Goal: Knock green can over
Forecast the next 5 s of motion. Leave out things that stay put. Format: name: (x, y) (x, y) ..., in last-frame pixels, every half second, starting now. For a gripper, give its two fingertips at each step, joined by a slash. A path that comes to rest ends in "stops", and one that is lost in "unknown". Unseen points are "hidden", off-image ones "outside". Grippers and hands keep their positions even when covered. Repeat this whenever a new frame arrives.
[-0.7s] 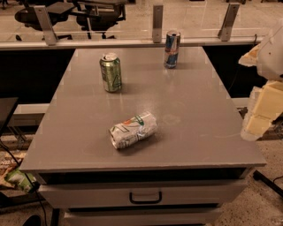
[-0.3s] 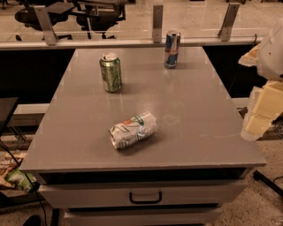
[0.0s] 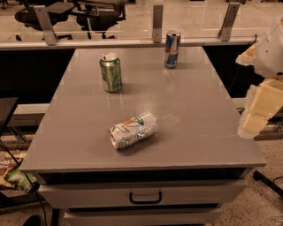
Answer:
robot gripper: (245, 136)/(243, 120) (221, 130)/(220, 115) (195, 125)/(195, 111) (170, 119)/(171, 106) (149, 111)/(149, 99) (137, 102)/(138, 91) (125, 92)/(127, 83) (114, 86)/(117, 78) (106, 87)/(109, 78) (100, 87)/(104, 78) (103, 86)/(107, 78)

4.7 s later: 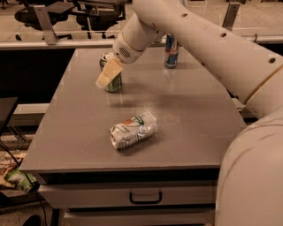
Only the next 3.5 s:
green soda can: (111, 73) (113, 75) (115, 77) (117, 80) (121, 86) (122, 91) (120, 92) (120, 93)
robot gripper: (100, 86)/(104, 77) (104, 87)/(108, 78) (109, 88)/(112, 79) (113, 91)/(116, 82) (120, 99)/(121, 89) (123, 105)/(124, 94) (121, 107)/(122, 96) (120, 108)/(121, 97)

